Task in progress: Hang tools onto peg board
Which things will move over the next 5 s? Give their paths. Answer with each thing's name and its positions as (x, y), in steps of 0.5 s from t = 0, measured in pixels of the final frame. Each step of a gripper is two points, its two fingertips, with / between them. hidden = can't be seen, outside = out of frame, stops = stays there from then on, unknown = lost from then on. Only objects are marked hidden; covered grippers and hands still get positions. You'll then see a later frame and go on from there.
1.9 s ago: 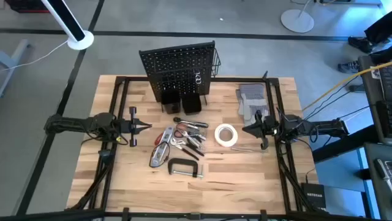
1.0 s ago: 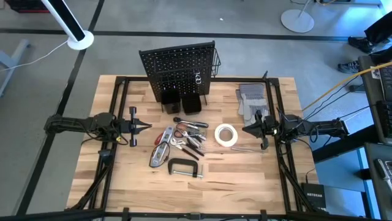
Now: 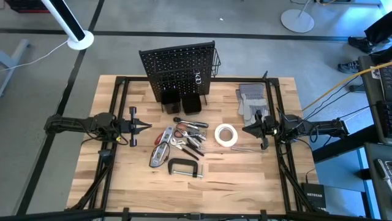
robot's left gripper: (152, 126)/(152, 126) (152, 126)/(152, 126) (151, 124)/(151, 124) (149, 121)/(149, 121) (156, 123)/(156, 123) stops
robot's right gripper: (242, 130)/(242, 130) (245, 124)/(245, 124) (241, 120)/(241, 120) (237, 120)/(238, 119) (233, 123)/(235, 117) (228, 131)/(231, 124) (229, 131)/(233, 126) (229, 128)/(233, 122) (230, 126)/(232, 124) (229, 127)/(231, 124) (225, 122)/(226, 119)

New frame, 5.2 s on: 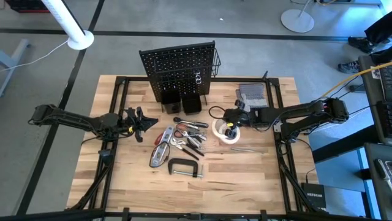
white tape roll: (224, 128) (214, 116) (211, 101) (203, 66) (198, 45) (200, 47) (201, 49) (201, 49) (202, 47) (204, 47) (205, 50)
robot's right gripper: (222, 118)/(224, 115) (213, 106)/(213, 102) (210, 89)/(211, 85) (209, 48)/(212, 44) (203, 34)/(206, 30) (203, 38)/(206, 35) (203, 40)/(205, 36) (200, 44)/(205, 35) (203, 36)/(209, 27) (204, 38)/(209, 28) (205, 41)/(210, 31)

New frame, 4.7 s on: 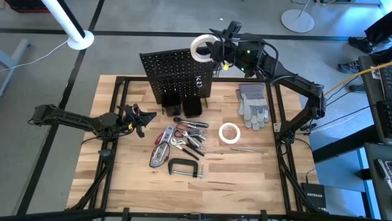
white tape roll: (205, 48) (205, 52) (204, 56) (205, 58) (205, 62) (203, 65) (204, 64) (206, 65) stops
robot's right gripper: (205, 41)/(210, 31) (205, 44)/(210, 33) (204, 49)/(209, 39) (204, 52)/(209, 41) (205, 55)/(211, 45) (205, 58)/(210, 48) (208, 59)/(213, 49) (211, 57)/(216, 47) (212, 58)/(217, 48) (215, 64)/(220, 54) (217, 60)/(222, 50)

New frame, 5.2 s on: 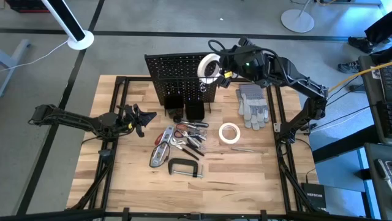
white tape roll: (229, 133) (229, 133) (229, 133) (229, 133) (229, 133) (229, 133) (231, 133) (232, 124) (228, 104) (212, 72) (203, 63)
robot's right gripper: (217, 61)/(222, 51) (219, 58)/(225, 48) (236, 78)/(239, 67) (239, 107)/(241, 99) (235, 123)/(238, 117) (234, 129)/(238, 124) (234, 129)/(237, 126) (236, 119)/(238, 116) (231, 94)/(232, 91) (219, 58)/(222, 54) (208, 50)/(211, 46)

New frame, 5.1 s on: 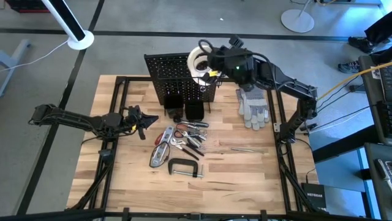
white tape roll: (202, 62) (203, 68) (205, 71) (206, 74) stops
robot's left gripper: (158, 118)/(158, 118) (159, 118)/(159, 118) (159, 118)/(159, 118) (158, 118)/(158, 118) (158, 118)/(158, 118) (159, 118)/(159, 118) (160, 128)/(160, 128) (171, 141)/(171, 141) (170, 143)/(170, 143) (165, 139)/(167, 142) (160, 140)/(162, 145)
robot's right gripper: (207, 52)/(210, 48) (209, 58)/(212, 54) (210, 58)/(213, 54) (210, 64)/(212, 60) (209, 66)/(214, 54) (221, 83)/(226, 68) (231, 132)/(233, 118) (221, 150)/(222, 138) (207, 150)/(210, 141) stops

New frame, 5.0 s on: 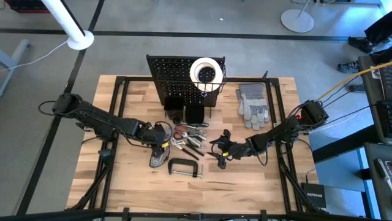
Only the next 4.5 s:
black-framed safety glasses: (160, 155) (157, 153) (150, 148) (143, 142) stops
red-handled scissors: (186, 135) (186, 135) (190, 139) (194, 144) stops
robot's left gripper: (160, 140)/(162, 145) (159, 143)/(160, 145) (157, 142)/(157, 142) (141, 132)/(141, 132) (136, 133)/(139, 135) (154, 126)/(160, 130) (166, 139)/(170, 143) (166, 134)/(169, 139) (167, 132)/(171, 136) (172, 141)/(174, 146)

